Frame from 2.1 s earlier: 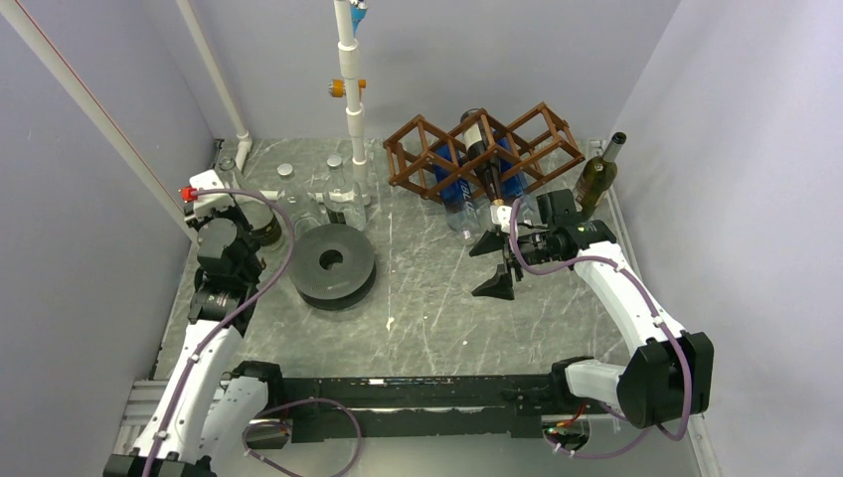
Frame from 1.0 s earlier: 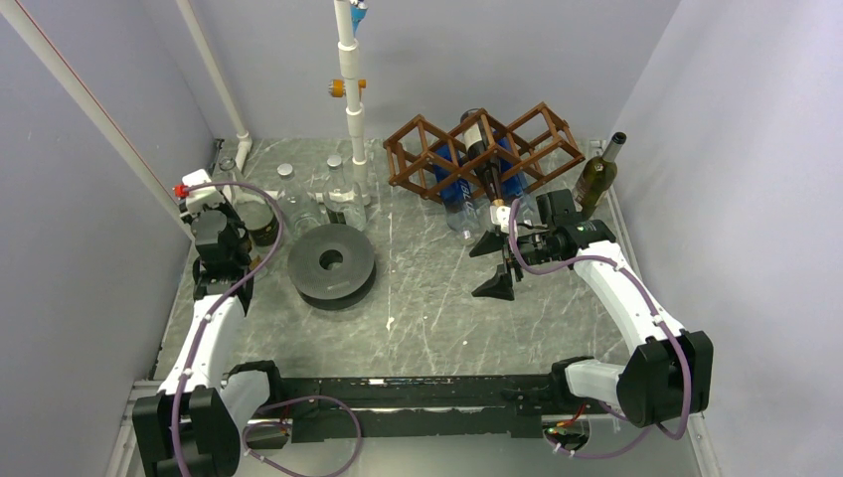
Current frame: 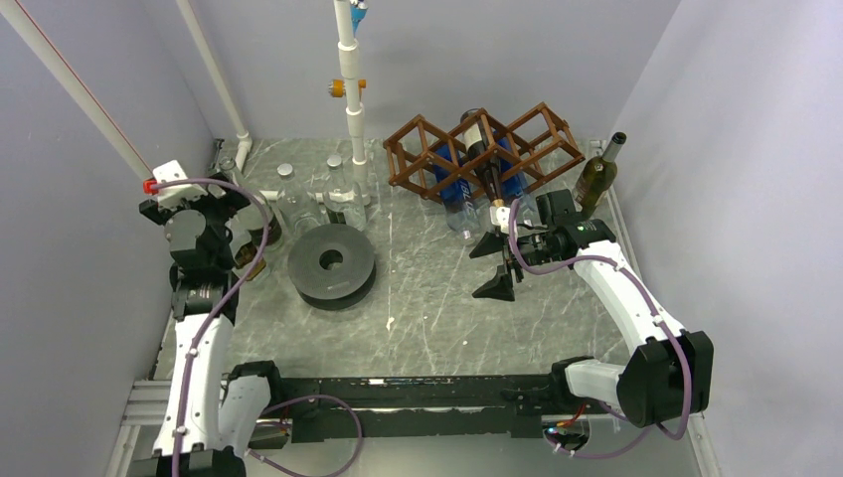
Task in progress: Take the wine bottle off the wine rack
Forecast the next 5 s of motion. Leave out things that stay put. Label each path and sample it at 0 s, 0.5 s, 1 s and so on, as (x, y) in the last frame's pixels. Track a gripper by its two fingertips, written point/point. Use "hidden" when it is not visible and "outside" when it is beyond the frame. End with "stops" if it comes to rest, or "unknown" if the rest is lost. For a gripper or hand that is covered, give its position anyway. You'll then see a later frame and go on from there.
robot's left gripper: (180, 193)/(224, 173) (198, 189)/(243, 176) (309, 181)/(341, 196) (376, 186)/(402, 209) (381, 201)/(405, 225) (375, 197)/(401, 222) stops
robot's right gripper: (473, 294)/(470, 256) (474, 294)/(471, 256) (478, 288)/(477, 251) (487, 279)/(490, 243) (502, 259)/(512, 224) (518, 214)/(541, 184) (528, 190)/(558, 171) (513, 190)/(542, 177) (492, 196)/(519, 186) (484, 195)/(513, 187) (481, 197)/(508, 191)

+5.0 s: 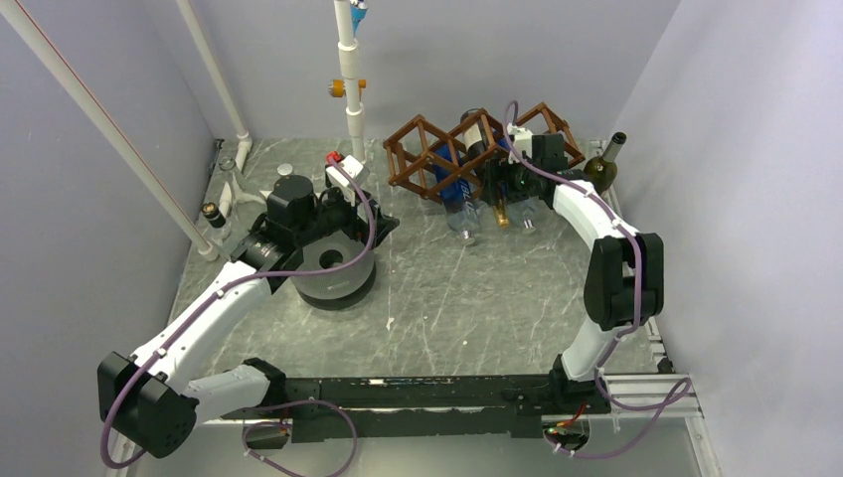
dark wine bottle with gold foil: (483, 159) (483, 159) (483, 159) (483, 159) (483, 159) (483, 159) (483, 159) (484, 163) (487, 173) (491, 181) (494, 189)
robot's right gripper: (481, 197)/(508, 191) (479, 201)/(504, 196) (479, 201)/(502, 197) (479, 201)/(500, 198) (478, 199)/(498, 197) (481, 198)/(497, 197) (481, 198)/(494, 198) (482, 199)/(494, 199) (486, 209)/(498, 209) (491, 216)/(502, 216) (492, 226)/(503, 225)

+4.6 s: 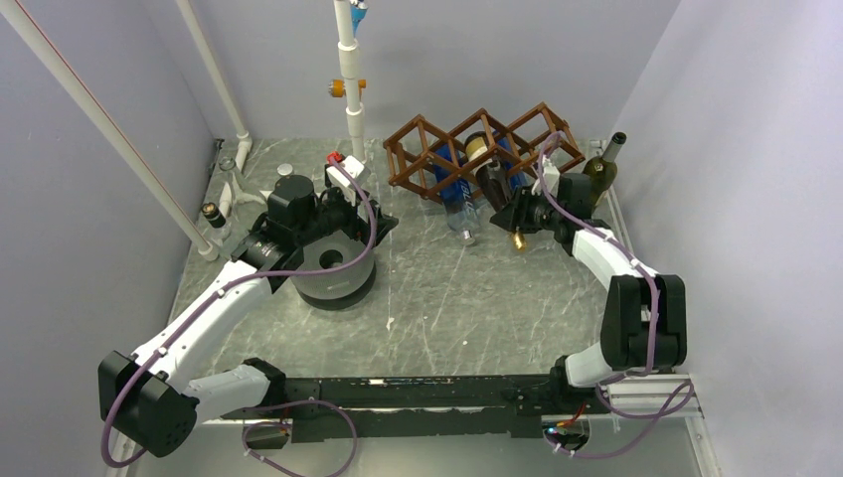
dark wine bottle with gold foil: (493, 183) (495, 191) (496, 194) (497, 198) (497, 202) (498, 204) (499, 205) (500, 205) (501, 206) (501, 209) (502, 214)
robot's left gripper: (369, 195)/(397, 220) (369, 195)/(397, 220) (371, 196)/(399, 221) (407, 214)/(427, 225) (455, 208)/(479, 201) (471, 211)/(495, 195) (484, 204)/(505, 186) (486, 205)/(508, 185) (484, 205)/(508, 184) (489, 221)/(513, 202) (493, 220)/(516, 202)
robot's right gripper: (491, 219)/(503, 219) (492, 227)/(503, 227) (493, 230)/(504, 230) (494, 236)/(504, 237) (493, 238)/(503, 239) (494, 240)/(504, 240) (495, 241)/(506, 241) (498, 240)/(509, 240) (499, 241)/(510, 241) (499, 244)/(510, 244) (501, 250)/(512, 250)

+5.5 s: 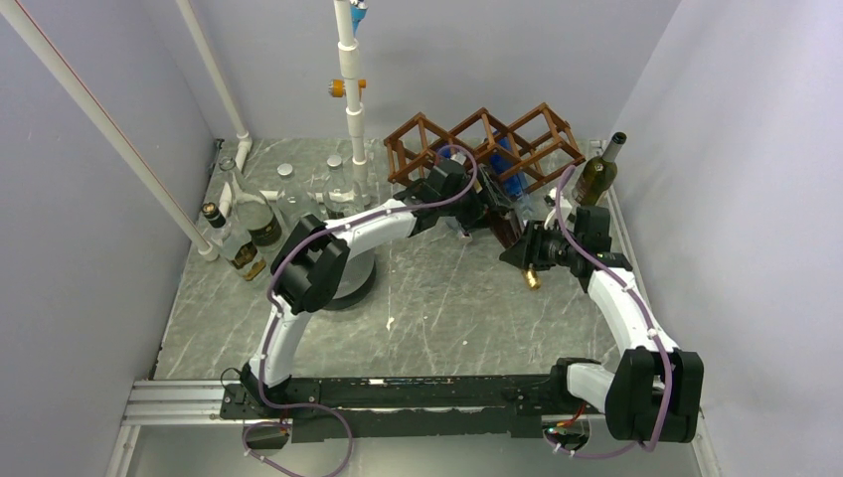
dark wine bottle with gold foil: (501, 220) (503, 220) (505, 225) (497, 237) (469, 255) (452, 269) (446, 281) stops
robot's left gripper: (492, 224)/(513, 208) (494, 225)/(515, 208) (498, 225)/(519, 208) (484, 236)/(506, 218) (454, 259)/(473, 239) (440, 277)/(455, 254) (441, 290)/(453, 264) (442, 300)/(452, 271) (451, 305)/(463, 277) (425, 303)/(447, 294) (403, 279)/(426, 310)
robot's right gripper: (501, 255)/(512, 255) (505, 257)/(517, 255) (516, 261)/(529, 255) (512, 273)/(523, 263) (491, 292)/(499, 279) (480, 301)/(487, 286) (479, 305)/(485, 290) (477, 306)/(483, 291) (474, 303)/(479, 288) stops

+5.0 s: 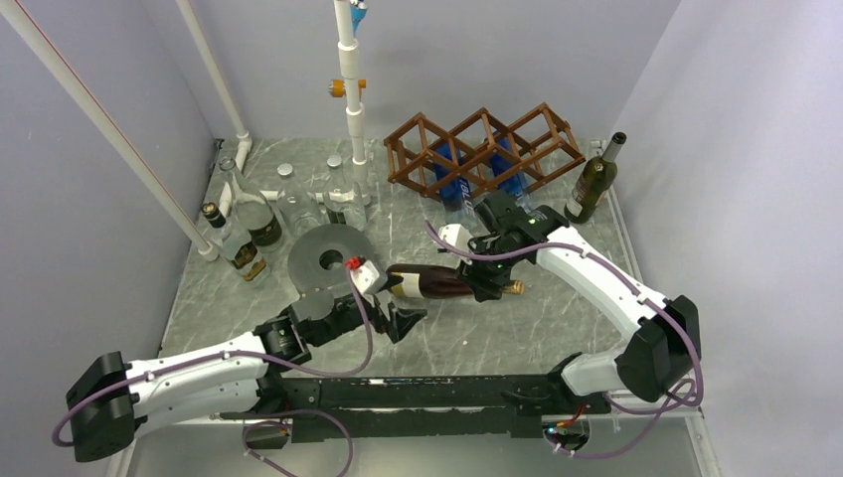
dark wine bottle with gold foil: (444, 282) (442, 283) (441, 283) (441, 285) (440, 286) (434, 289) (428, 292) (421, 295) stops
robot's left gripper: (403, 279)/(426, 310) (426, 270)/(442, 311) (452, 264)/(465, 304) (457, 260)/(470, 298) (461, 263)/(470, 291) (462, 265)/(470, 290) (451, 268)/(460, 293) (444, 272)/(453, 296) stops
robot's right gripper: (477, 299)/(481, 283) (478, 296)/(481, 280) (477, 297)/(480, 281) (476, 297)/(479, 281) (476, 296)/(479, 281) (476, 294)/(479, 279) (469, 294)/(473, 266) (487, 279)/(494, 248) (485, 281)/(494, 266) (483, 277)/(486, 271) (484, 276)/(486, 272)

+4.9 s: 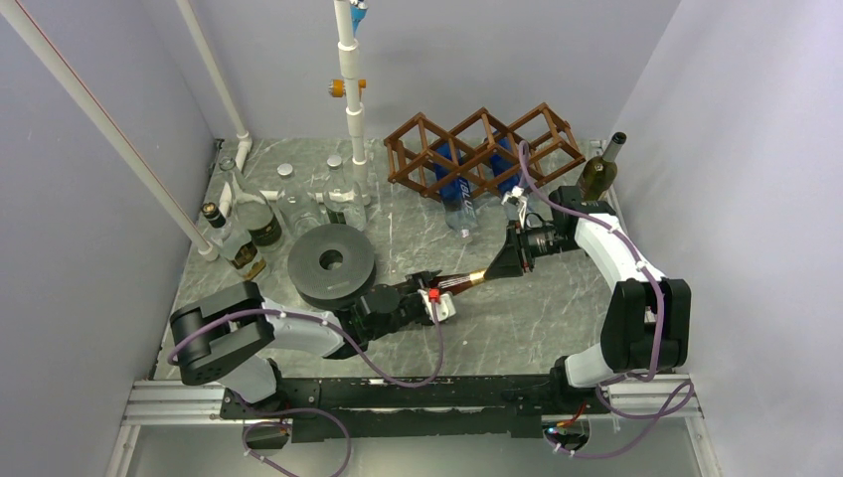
dark wine bottle with gold foil: (418, 296) (416, 299) (415, 299) (414, 300) (411, 300) (404, 300) (395, 300) (389, 305) (385, 293) (394, 274) (400, 251)
robot's left gripper: (442, 272)/(452, 297) (449, 259)/(468, 297) (459, 247)/(475, 287) (475, 259)/(482, 297) (477, 270)/(480, 293) (477, 280)/(479, 290) (461, 278)/(464, 289) (443, 272)/(447, 283) (419, 250)/(426, 259) (416, 227)/(423, 235) (411, 201)/(419, 207)

